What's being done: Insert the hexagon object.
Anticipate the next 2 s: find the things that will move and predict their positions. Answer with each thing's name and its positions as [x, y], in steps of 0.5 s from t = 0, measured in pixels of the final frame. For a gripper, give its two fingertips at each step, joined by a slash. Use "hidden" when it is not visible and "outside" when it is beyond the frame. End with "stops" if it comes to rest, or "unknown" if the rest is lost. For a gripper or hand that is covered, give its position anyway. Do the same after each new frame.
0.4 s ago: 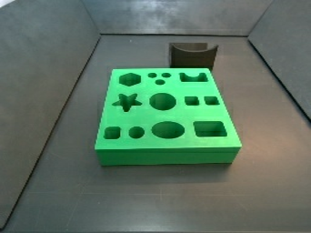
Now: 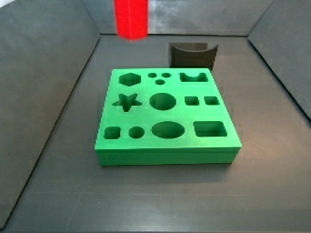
red hexagonal peg: [131, 5] [127, 34] [124, 51] [127, 57] [131, 67]
robot gripper: outside [109, 27]/[143, 28] [109, 47]/[138, 48] [112, 53]/[139, 53] [118, 63]/[143, 64]

